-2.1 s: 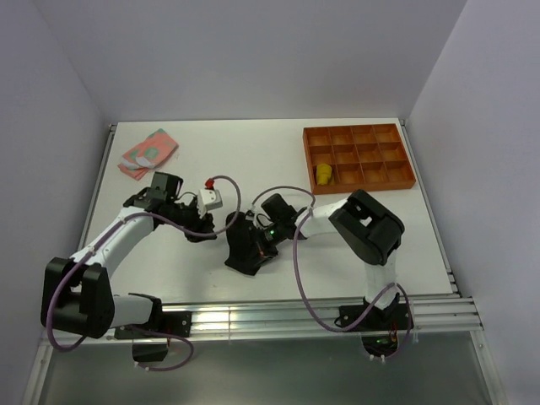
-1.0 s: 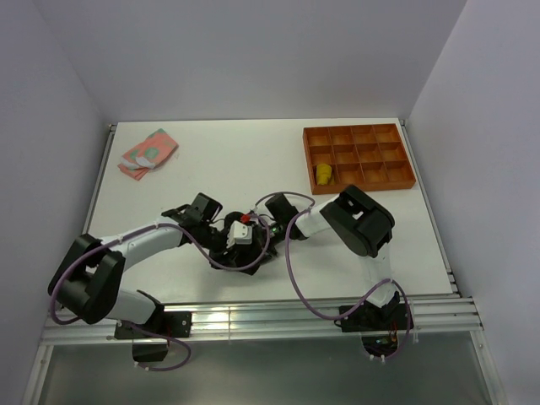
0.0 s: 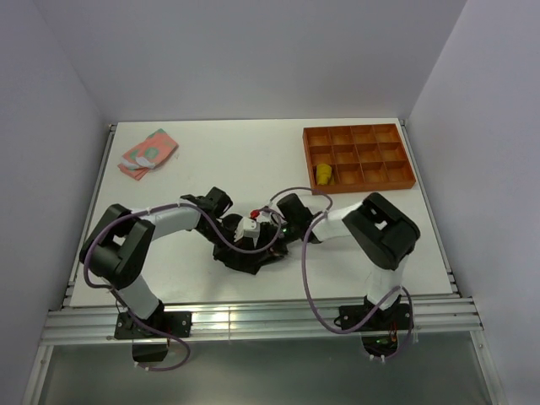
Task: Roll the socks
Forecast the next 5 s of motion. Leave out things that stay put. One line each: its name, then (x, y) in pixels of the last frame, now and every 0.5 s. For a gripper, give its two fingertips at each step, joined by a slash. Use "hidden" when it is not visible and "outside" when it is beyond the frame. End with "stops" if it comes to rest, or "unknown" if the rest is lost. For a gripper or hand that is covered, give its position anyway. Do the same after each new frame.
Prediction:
black socks: (240, 246) (233, 254) (226, 262) (224, 260) (224, 260) (224, 260) (224, 255) (222, 247) (219, 246) stops
robot's left gripper: (239, 265)/(239, 265) (227, 273)/(227, 273) (223, 279)/(223, 279) (221, 280)/(221, 280) (221, 280)/(221, 280) (225, 248)/(225, 250) (200, 215)/(201, 216) (190, 228)/(193, 235) (207, 242)/(210, 256) (214, 254)/(215, 268) (215, 259)/(215, 272)
robot's right gripper: (251, 262)/(256, 263) (254, 249)/(263, 246) (236, 273)/(243, 265) (219, 284)/(225, 274) (224, 282)/(225, 279) (225, 280)/(225, 280) (224, 274)/(224, 274) (221, 264)/(221, 264) stops

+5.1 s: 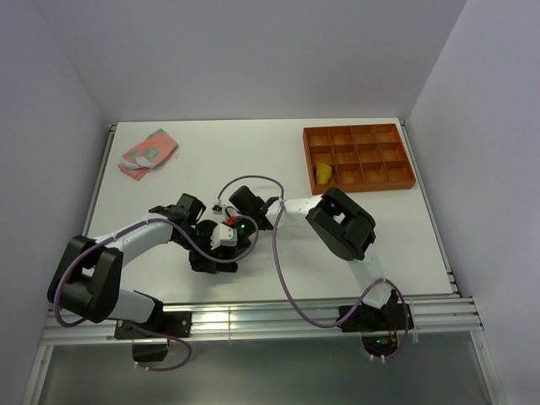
robot's left gripper: (215, 259)/(215, 272) (216, 261)/(216, 264) (214, 262)/(214, 265) (213, 265)/(213, 267) (213, 267)/(213, 270) (211, 271)/(211, 274) (212, 270)/(213, 273) (217, 266)/(217, 268) (221, 264)/(221, 266) stops
robot's right gripper: (222, 263)/(222, 263) (222, 262)/(222, 262) (223, 256)/(230, 255) (215, 231)/(225, 229) (206, 239)/(217, 235) (207, 237)/(211, 235) (216, 234)/(216, 234) (232, 230)/(232, 230) (236, 226)/(236, 226) (237, 224)/(237, 224) (238, 218)/(251, 216)

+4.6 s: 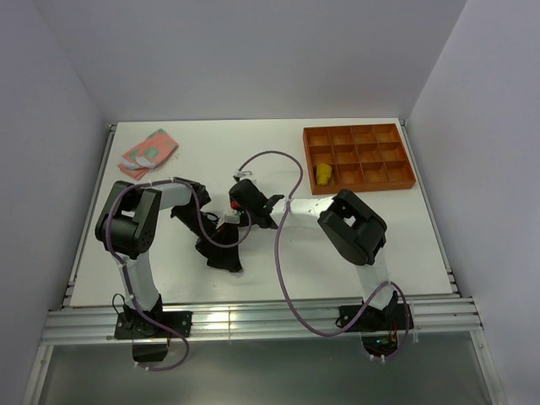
black socks: (222, 248) (217, 250) (214, 251) (214, 253) (213, 256) (212, 255) (212, 253) (213, 249) (213, 249) (214, 250) (219, 250)
robot's left gripper: (221, 262)/(221, 264) (217, 265)/(217, 266) (216, 266)/(216, 267) (215, 269)/(215, 269) (212, 270)/(213, 271) (212, 270)/(213, 271) (213, 268)/(213, 269) (213, 241)/(215, 242) (198, 232)/(201, 234) (202, 238)/(204, 240) (206, 220)/(207, 220)
robot's right gripper: (234, 222)/(240, 221) (248, 216)/(261, 214) (270, 216)/(282, 216) (241, 254)/(250, 248) (214, 272)/(223, 260) (212, 274)/(220, 263) (217, 271)/(218, 270) (220, 267)/(221, 266) (219, 269)/(220, 267) (222, 269)/(223, 268) (227, 270)/(228, 269)

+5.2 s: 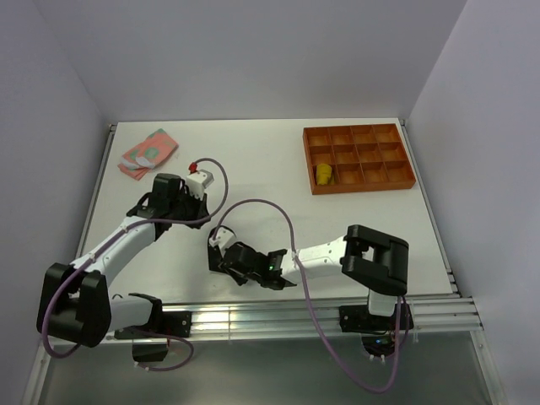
black socks: (222, 251) (222, 246) (222, 240) (219, 239) (216, 240) (214, 239) (213, 240) (212, 240) (212, 240) (211, 242) (208, 245)
robot's left gripper: (210, 218)/(210, 218) (214, 214)/(214, 214) (207, 214)/(209, 215) (200, 219)/(202, 223) (198, 236)/(202, 246) (199, 241)/(203, 254) (209, 245)/(212, 259) (211, 250)/(212, 262) (209, 249)/(211, 261) (209, 255)/(209, 255) (207, 260)/(207, 260)
robot's right gripper: (230, 270)/(231, 269) (236, 270)/(237, 269) (228, 252)/(229, 251) (220, 255)/(222, 254) (221, 253)/(222, 252) (217, 253)/(218, 253) (215, 253)/(216, 253) (215, 254)/(216, 254) (214, 255)/(215, 254) (214, 255)/(215, 255) (217, 247)/(225, 245)

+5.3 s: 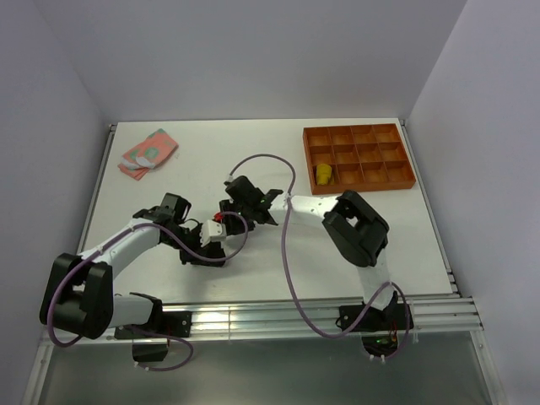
black socks: (207, 247) (209, 245) (219, 238) (237, 230) (257, 239) (264, 244) (264, 248) (264, 252) stops
robot's left gripper: (207, 260)/(207, 260) (207, 258)/(207, 258) (221, 240)/(221, 240) (242, 232)/(242, 232) (267, 245)/(267, 245) (271, 253)/(271, 253) (271, 259)/(271, 259) (269, 267)/(269, 267) (268, 267)/(268, 267) (266, 262)/(266, 262) (263, 249)/(264, 250)
robot's right gripper: (222, 235)/(232, 234) (227, 233)/(237, 232) (251, 233)/(262, 232) (264, 237)/(275, 235) (274, 235)/(286, 233) (275, 241)/(287, 238) (273, 253)/(284, 247) (270, 261)/(278, 254) (270, 264)/(273, 262) (267, 260)/(270, 258) (266, 258)/(269, 256)

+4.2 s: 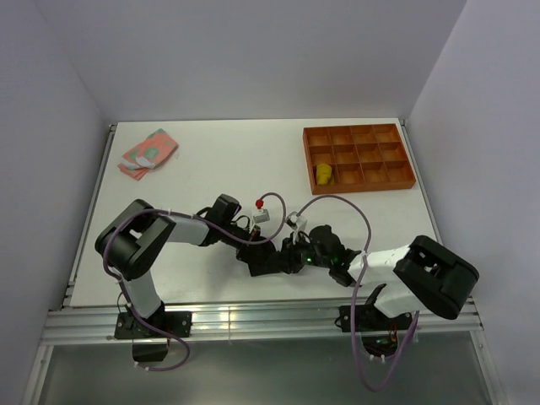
black socks: (263, 258) (262, 256) (261, 255) (261, 253) (261, 253) (261, 254) (261, 254) (261, 254) (257, 253) (247, 248) (242, 244)
robot's left gripper: (268, 266)/(268, 266) (266, 259)/(266, 259) (261, 236)/(262, 237) (247, 232)/(249, 234) (245, 237)/(247, 239) (247, 238)/(250, 242) (244, 235)/(249, 239) (251, 240)/(251, 240) (254, 234)/(254, 234) (255, 229)/(255, 229) (248, 219)/(253, 222)
robot's right gripper: (269, 263)/(271, 261) (267, 258)/(270, 256) (266, 260)/(268, 259) (266, 261)/(268, 259) (266, 261)/(268, 259) (266, 261)/(268, 259) (265, 261)/(267, 259) (265, 261)/(268, 259) (261, 266)/(263, 264) (245, 259)/(248, 258) (242, 255)/(245, 254)

